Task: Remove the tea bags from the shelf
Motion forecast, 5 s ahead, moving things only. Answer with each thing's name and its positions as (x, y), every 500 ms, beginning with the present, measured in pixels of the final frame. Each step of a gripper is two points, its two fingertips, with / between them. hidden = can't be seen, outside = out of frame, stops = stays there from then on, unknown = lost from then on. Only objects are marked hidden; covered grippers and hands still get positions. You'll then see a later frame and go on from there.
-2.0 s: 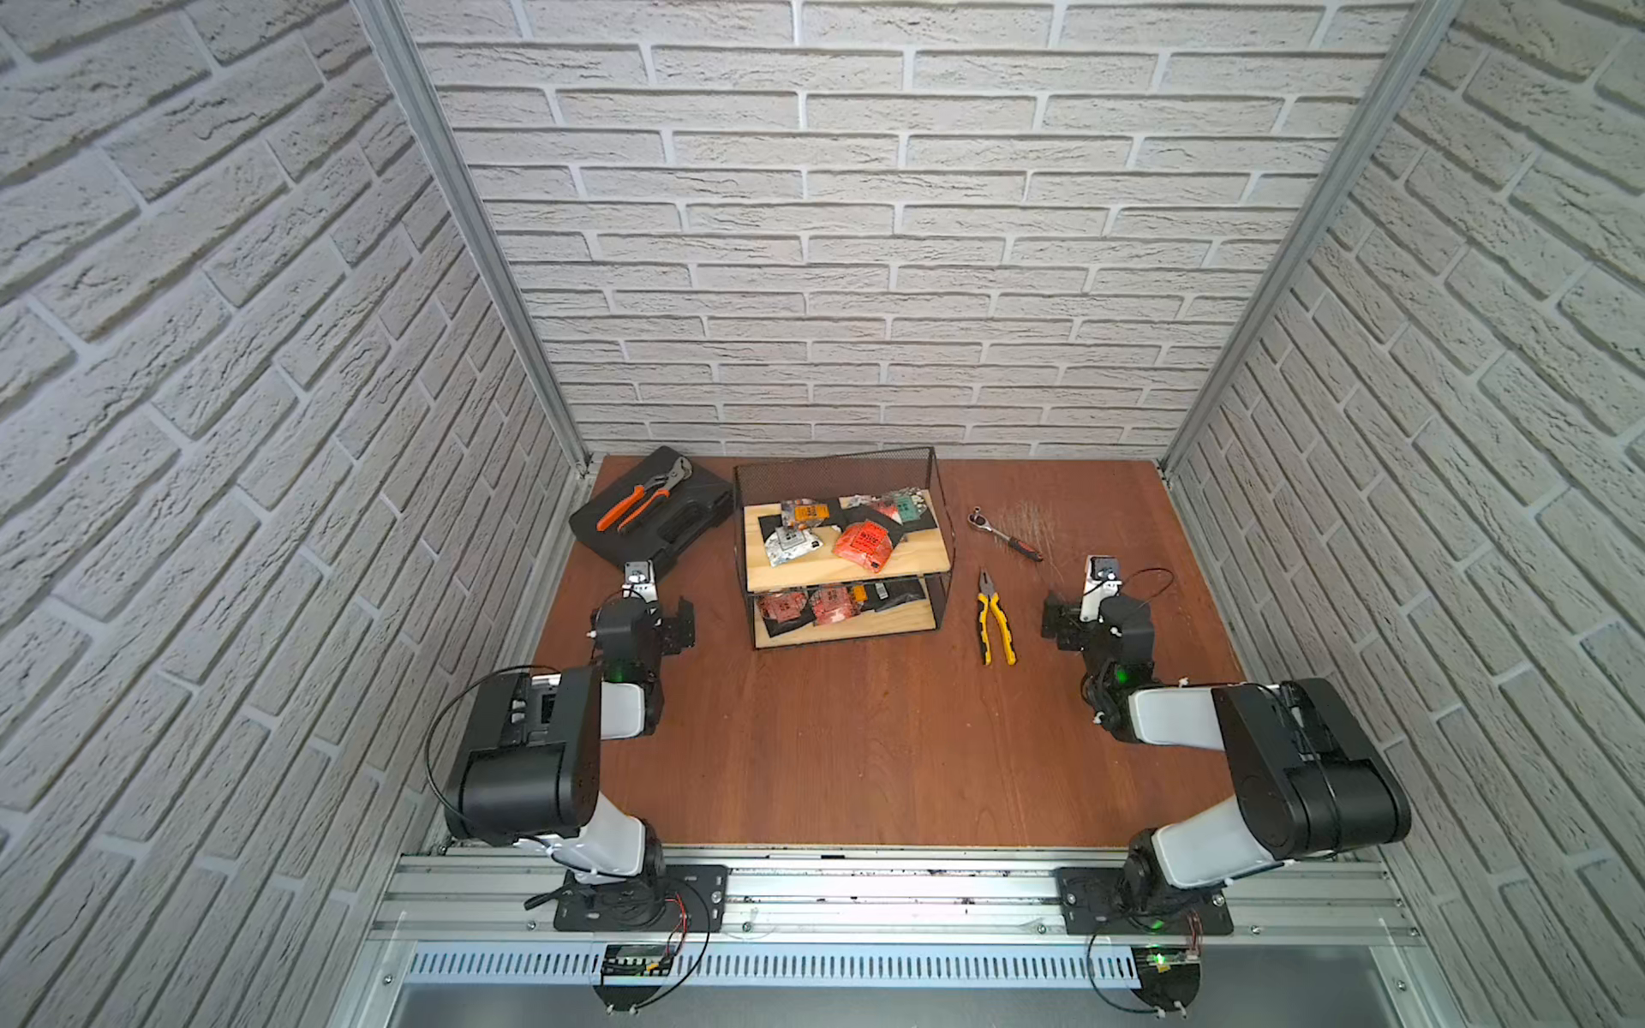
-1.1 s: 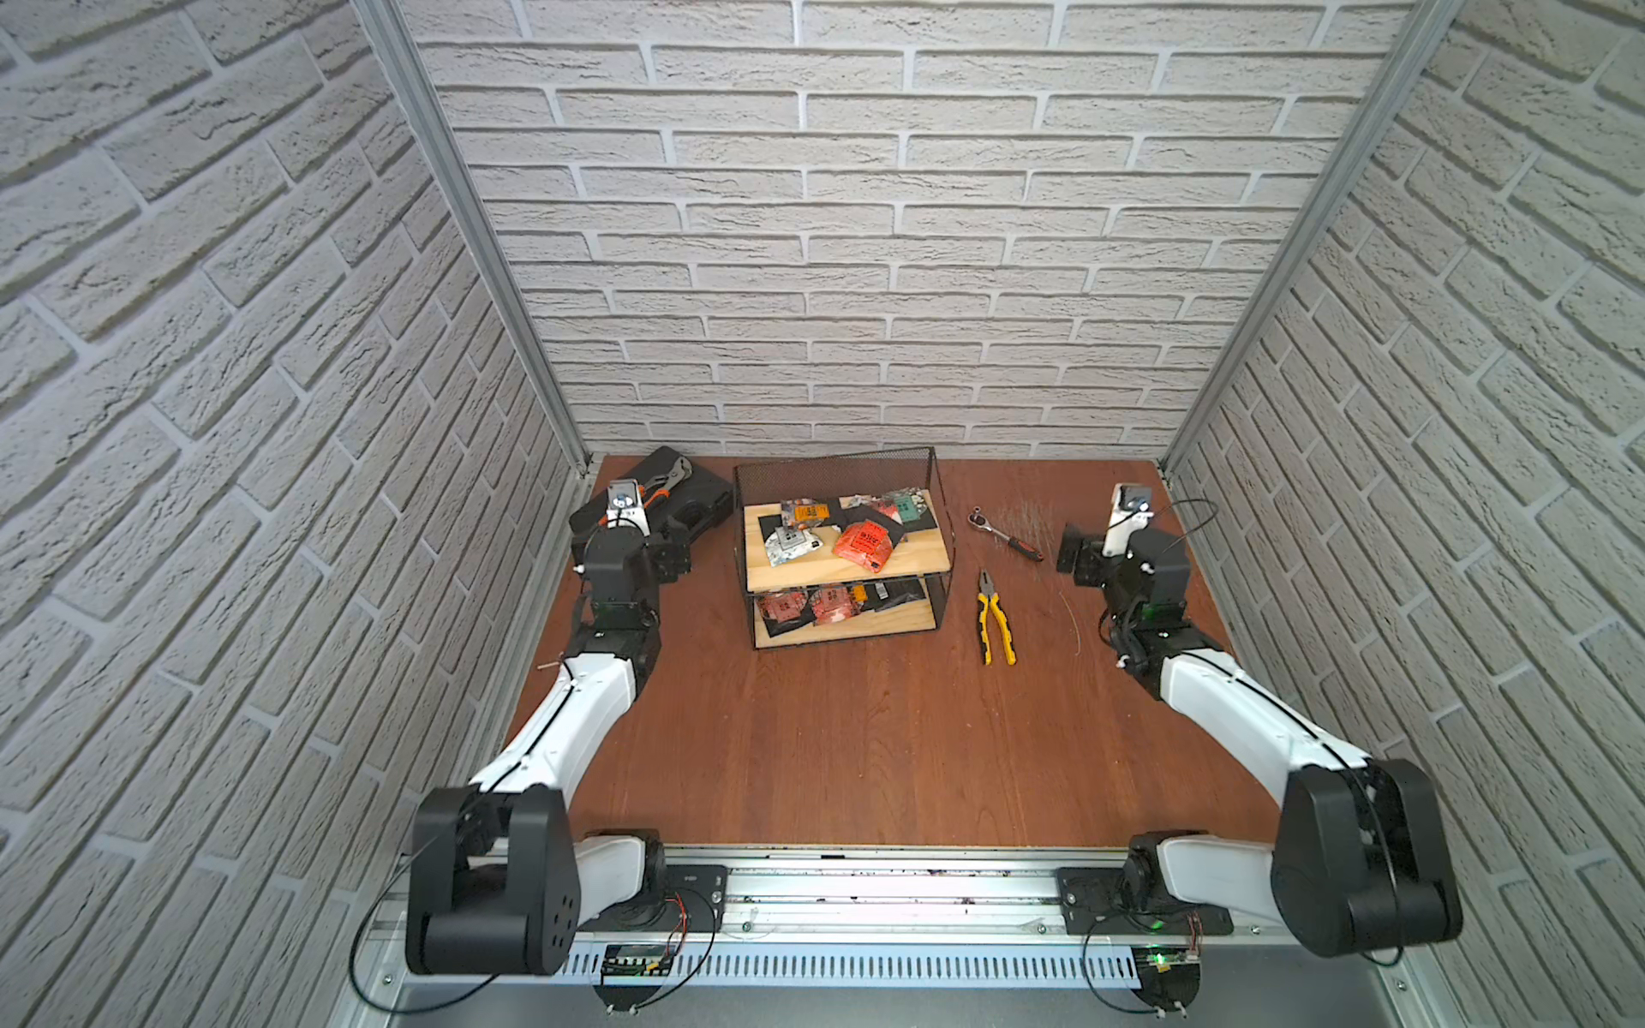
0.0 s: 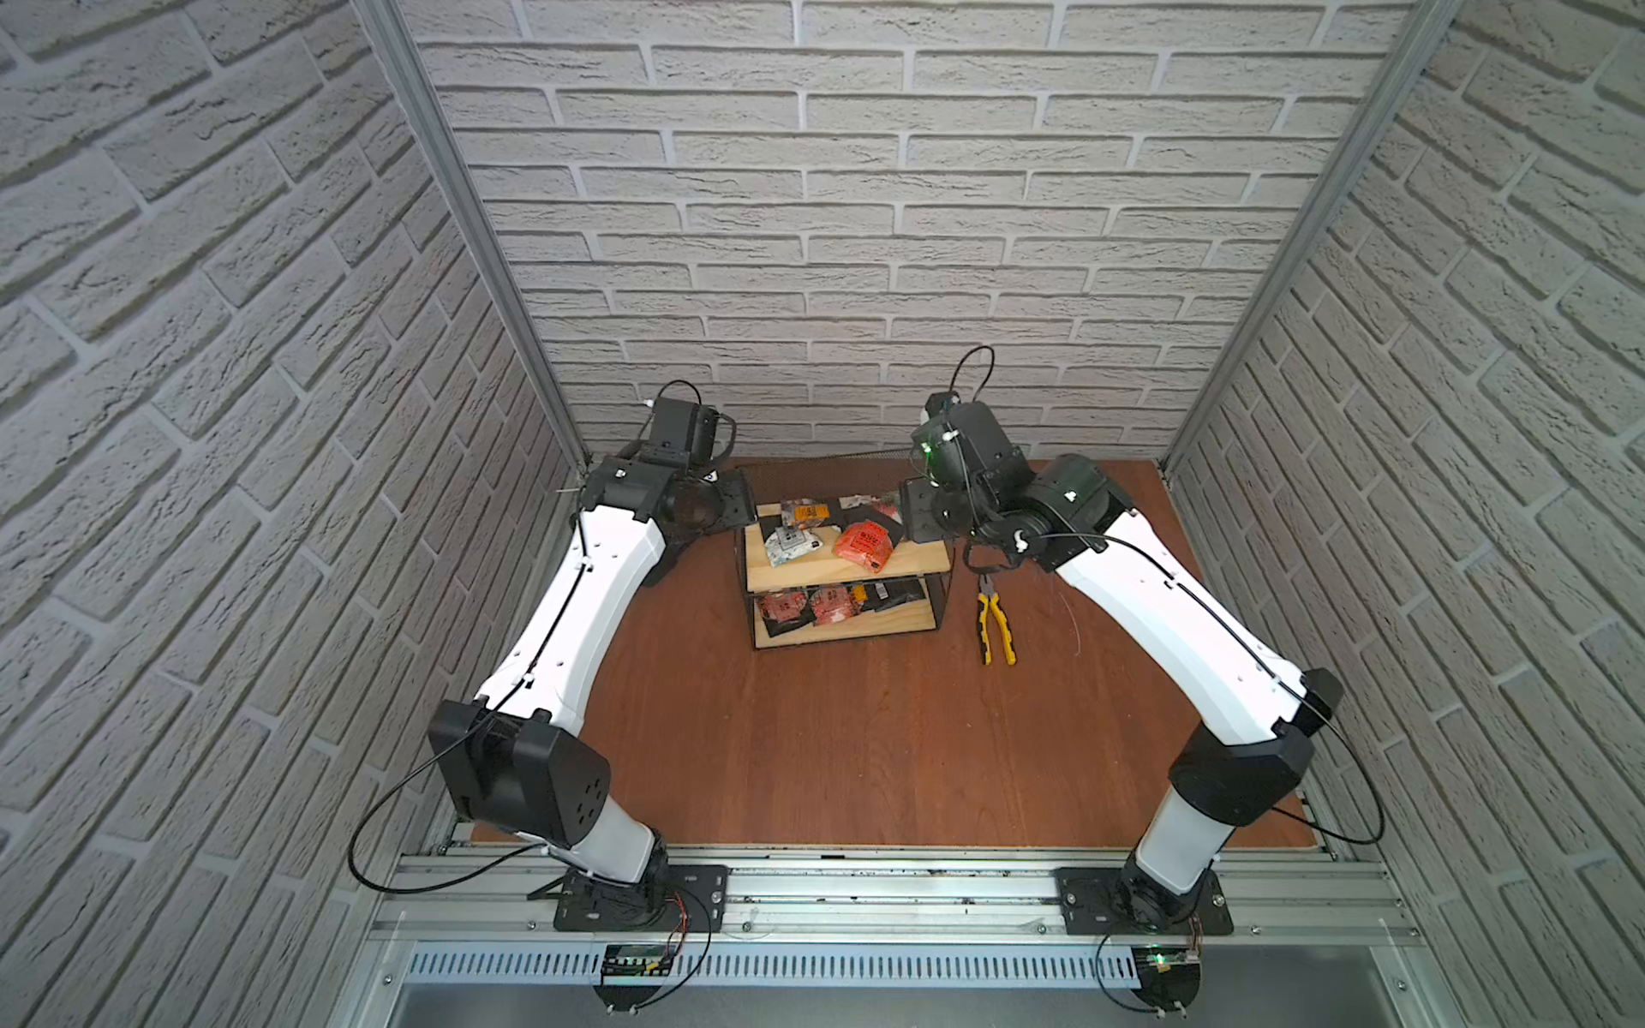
bright red tea bag: (866, 540) (866, 540) (866, 540) (866, 540) hidden hidden hidden hidden (987, 722) stops
right gripper: (907, 532)/(910, 504) (856, 540)/(864, 517) (843, 553)/(859, 529) (847, 550)/(861, 531) (855, 548)/(863, 537) (863, 547)/(868, 542) (880, 552)/(885, 546) (923, 620)/(929, 615) (967, 689)/(972, 684) (980, 715)/(995, 709) (973, 672)/(991, 661)

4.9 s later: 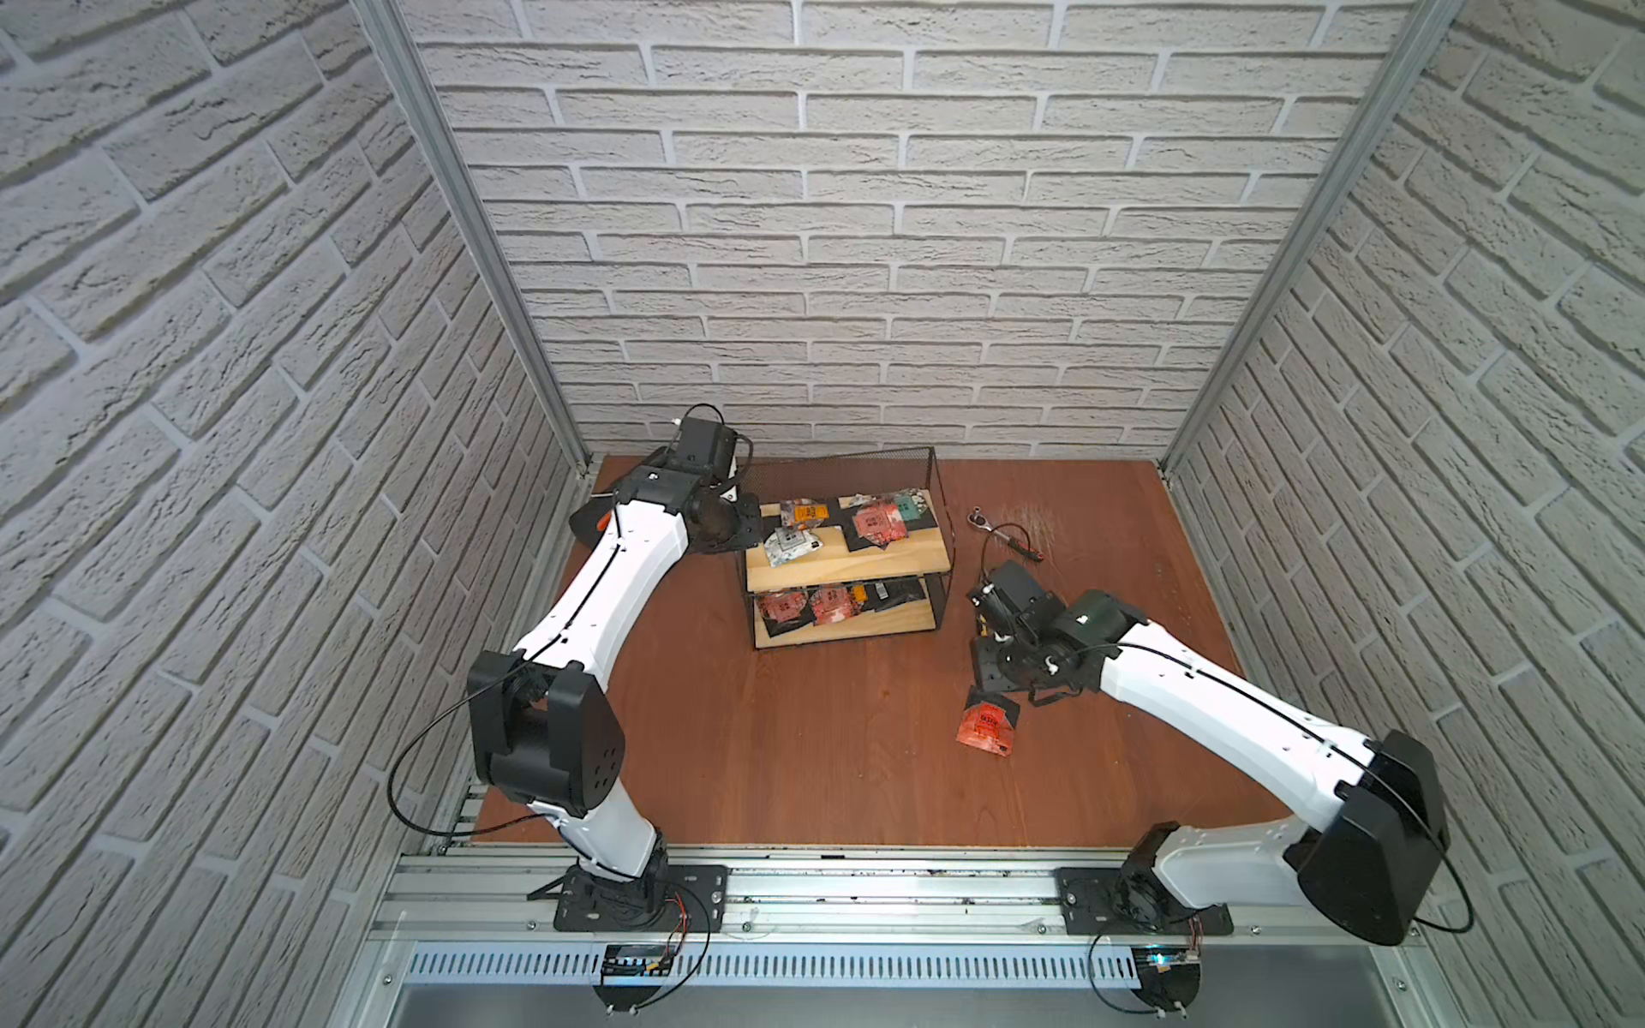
right gripper: (982, 686)/(1000, 676) (918, 581)/(933, 563) (853, 540)/(869, 524) (853, 537)/(869, 522) (858, 542)/(869, 529) (861, 540)/(866, 535) (861, 539)/(869, 531) (857, 535)/(871, 523) (856, 544)/(869, 529) stops

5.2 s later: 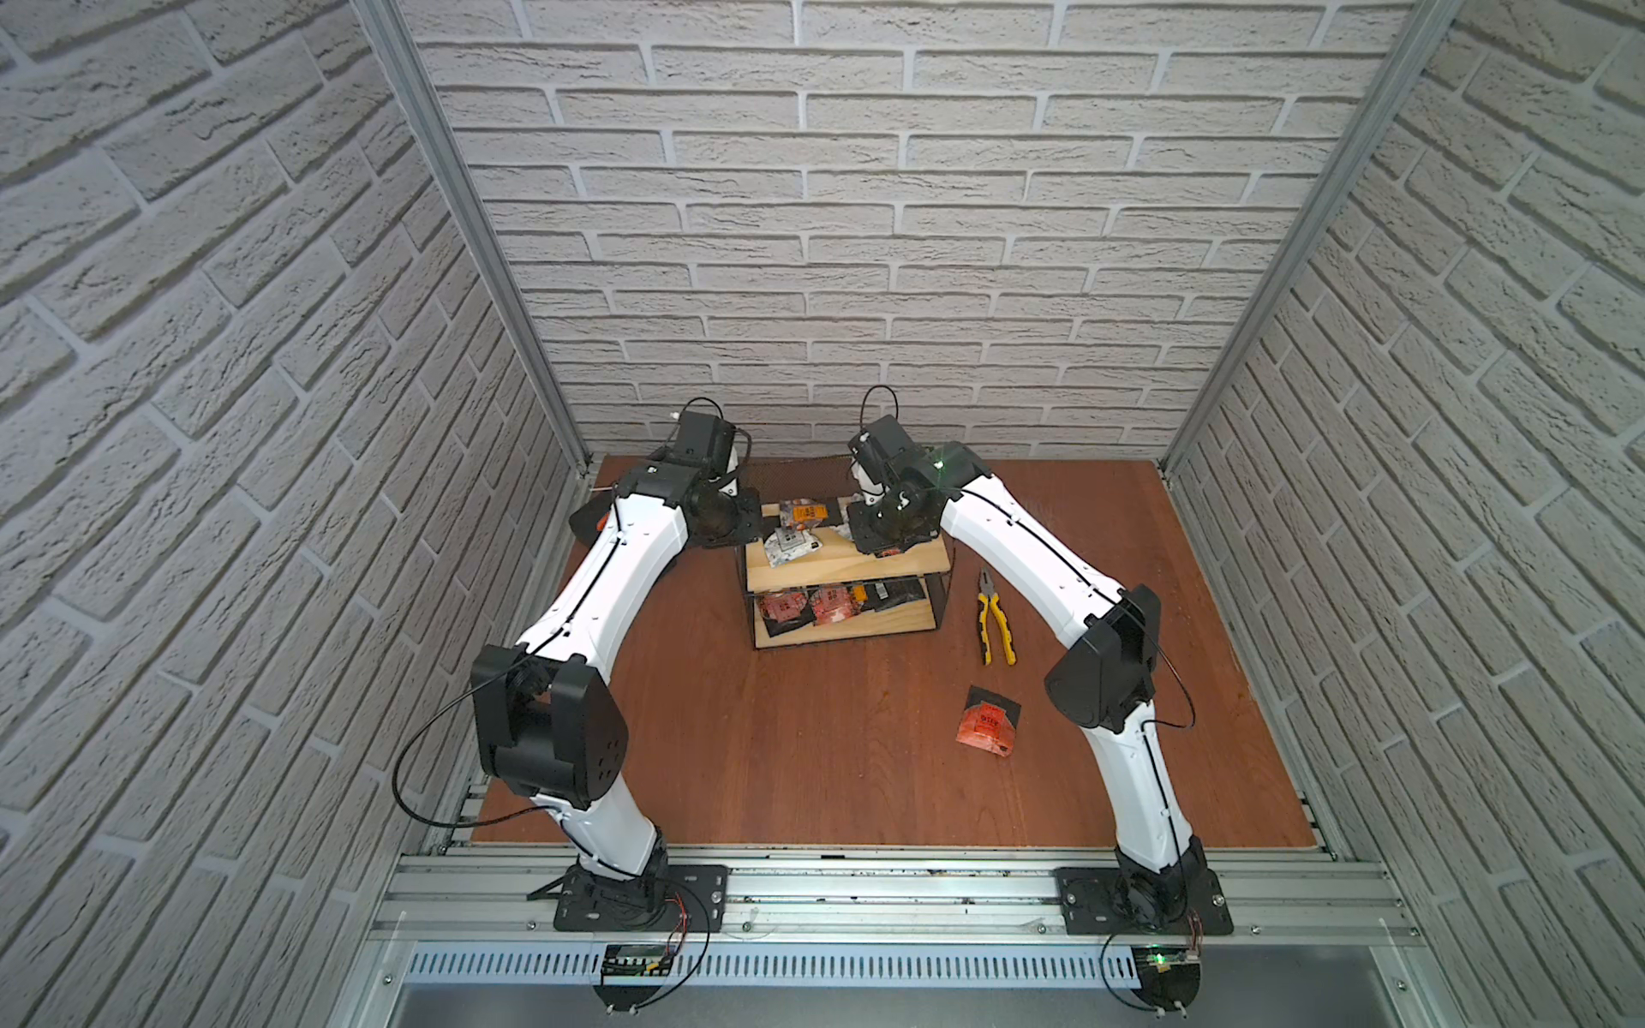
black tea bag with pinkish-red label: hidden (884, 535) hidden (1005, 699) stops
right gripper: (866, 542)/(871, 537) (874, 535)/(879, 529) (900, 542)/(905, 537) (961, 649)/(966, 644) (985, 699)/(992, 694) (969, 692)/(982, 683) (921, 622)/(939, 608) (884, 558)/(902, 543) (869, 533)/(887, 520) (873, 536)/(889, 525) (884, 532)/(890, 527)

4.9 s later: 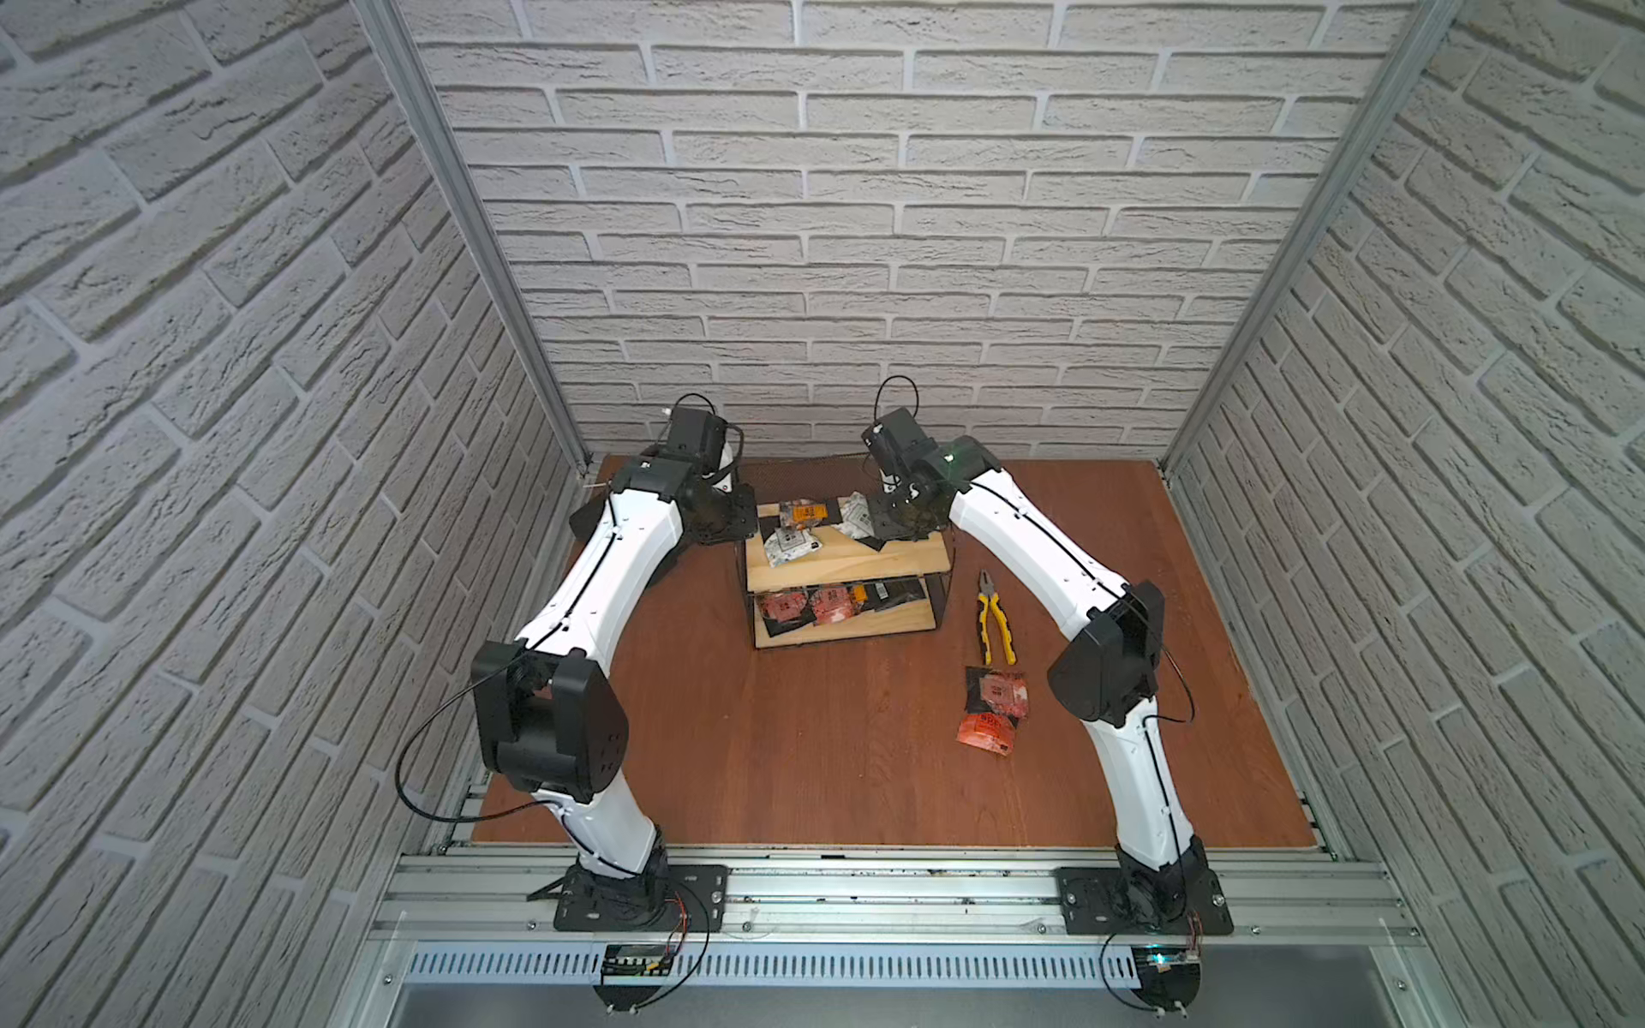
black tea bag with green label: hidden hidden (897, 488) (924, 568) (966, 698) (959, 723) stops
right gripper: (884, 532)/(889, 527) (886, 530)/(891, 525) (896, 513)/(901, 508) (931, 589)/(936, 584) (973, 716)/(978, 711) (961, 738)/(967, 733) (948, 737)/(968, 729) (897, 649)/(916, 639) (848, 568)/(866, 555) (849, 556)/(863, 544) (855, 548)/(866, 538)

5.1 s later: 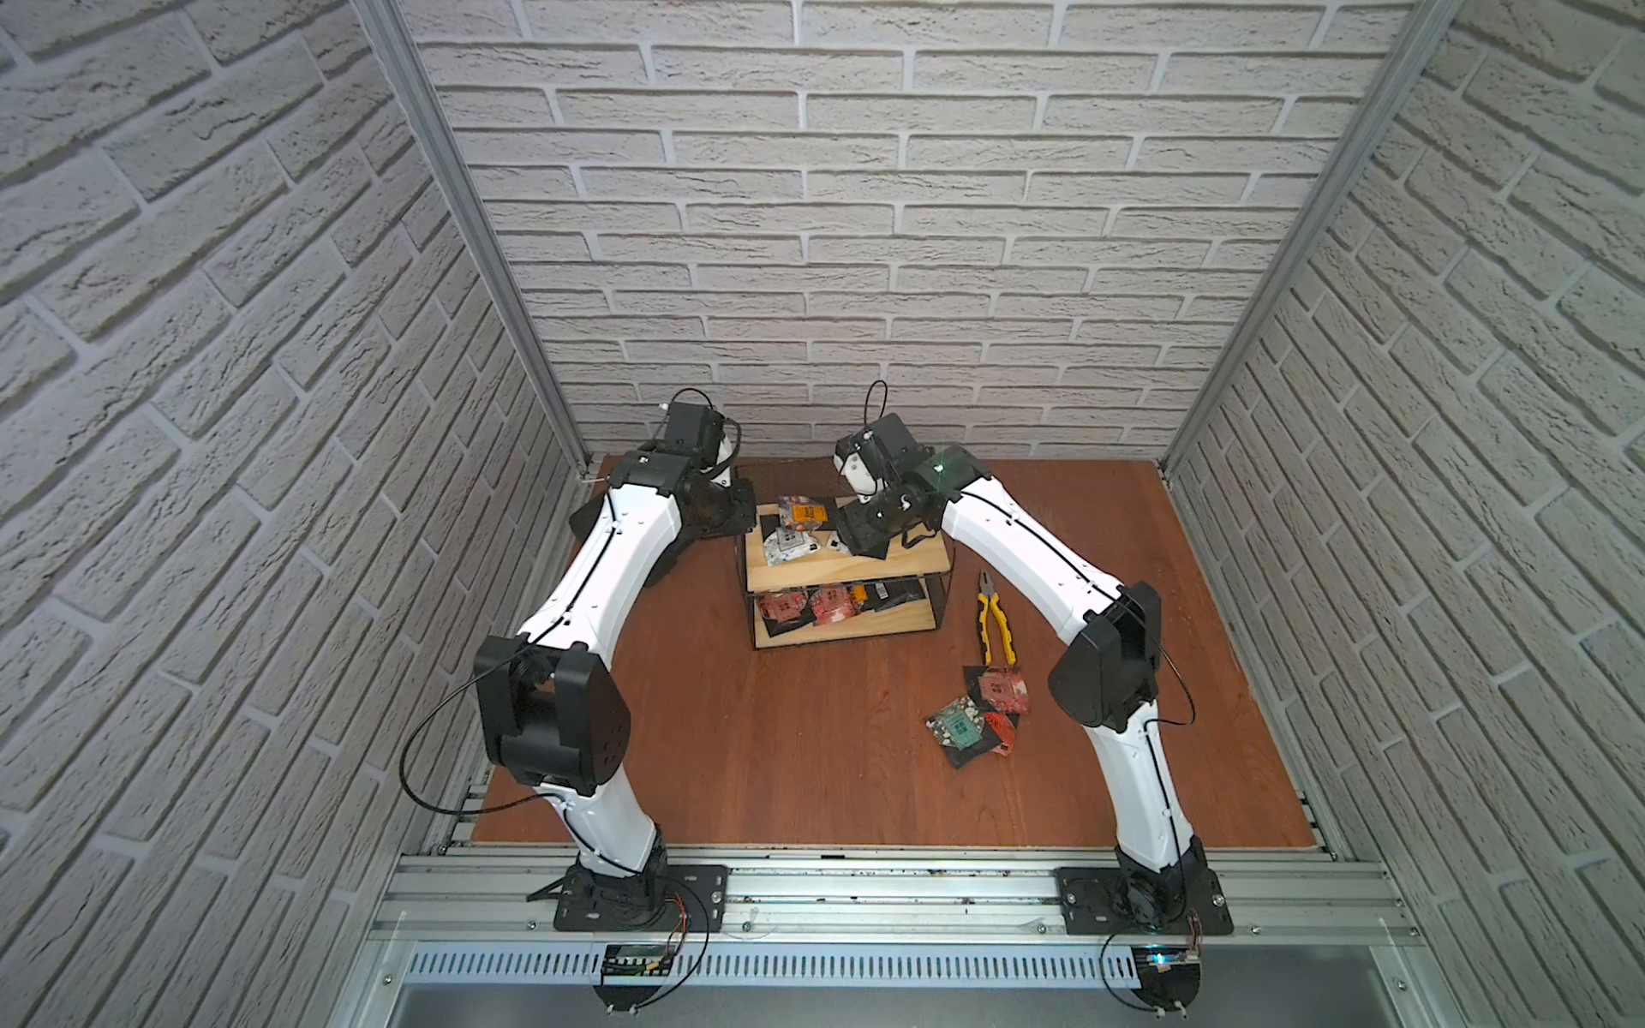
black tea bag with white label: (859, 532) (865, 537) (876, 535) (895, 569) (974, 675) (991, 707) (992, 720) stops
right gripper: (856, 547)/(866, 537) (870, 552)/(875, 546) (879, 550)/(884, 545) (906, 584)/(911, 577) (985, 688)/(990, 683) (995, 714)/(1004, 708) (992, 715)/(1008, 707) (979, 675)/(996, 662) (919, 605)/(929, 579) (838, 545)/(849, 518) (818, 536)/(830, 510)

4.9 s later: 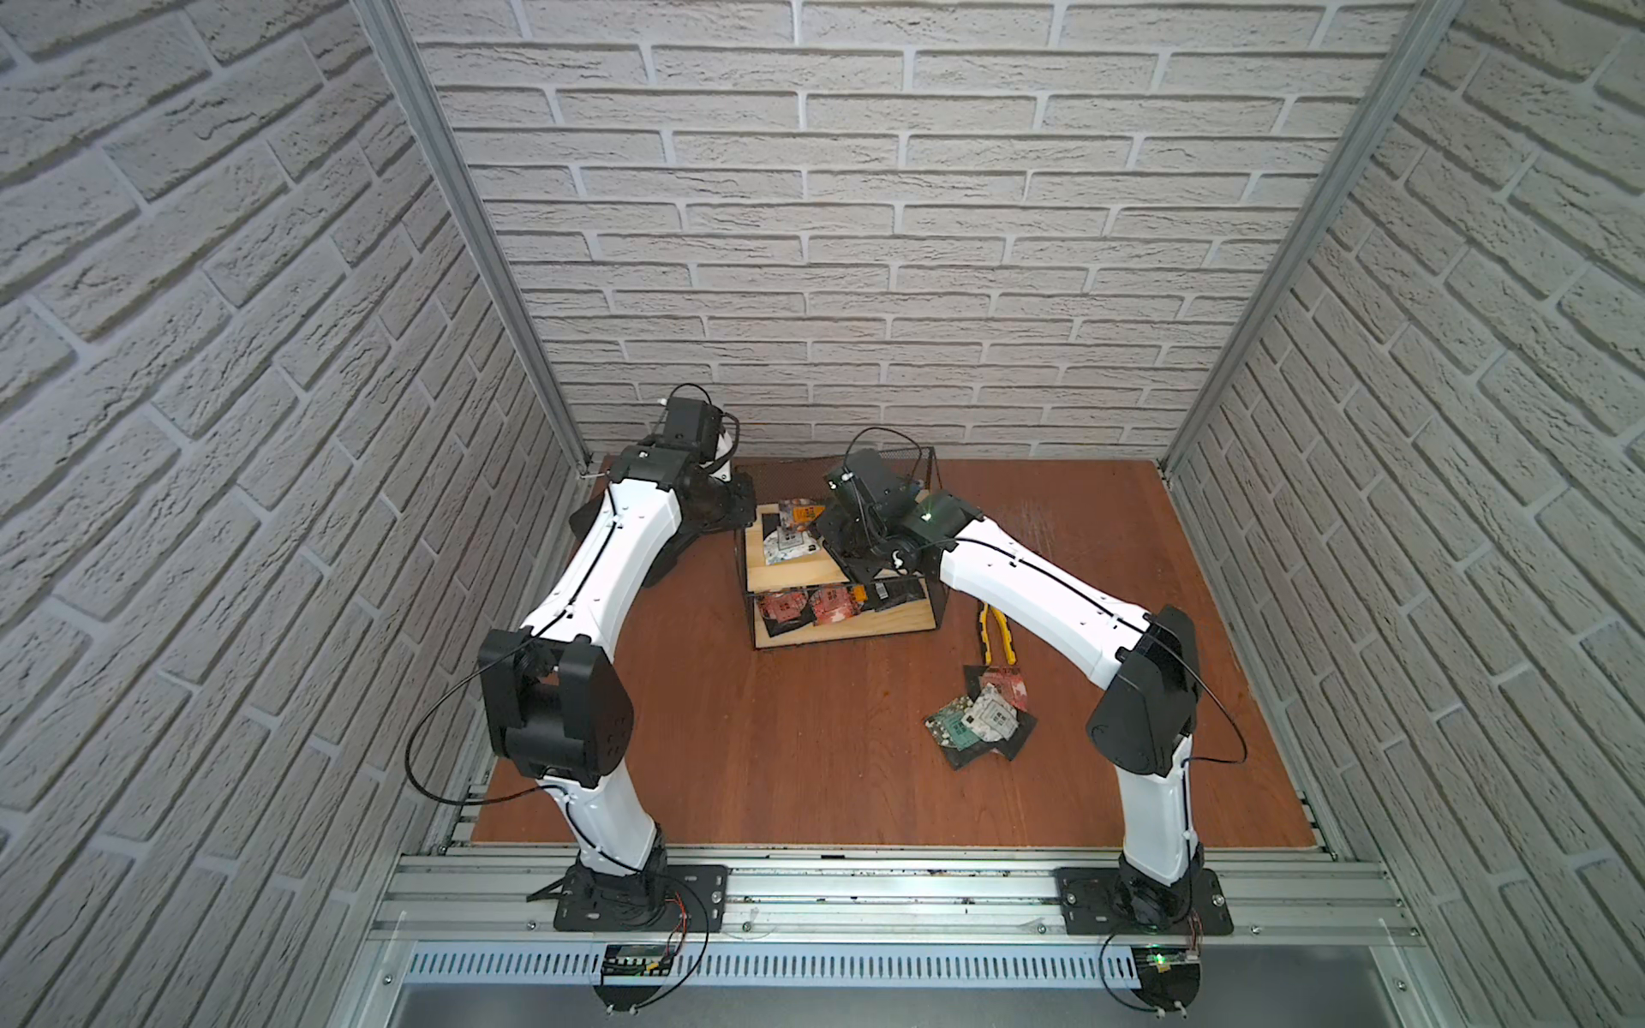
tea bag with orange label: (810, 514) (810, 514) (810, 514) (814, 516) (825, 491) (882, 563) (943, 727) (952, 751) stops
right gripper: (817, 537)/(830, 511) (820, 531)/(828, 507) (824, 523)/(828, 513) (827, 522)/(830, 514) (843, 493)/(846, 486) (905, 555)/(907, 547) (956, 709)/(959, 702) (961, 731)/(968, 726) (963, 733)/(977, 725) (953, 699)/(971, 688) (859, 623)/(877, 609)

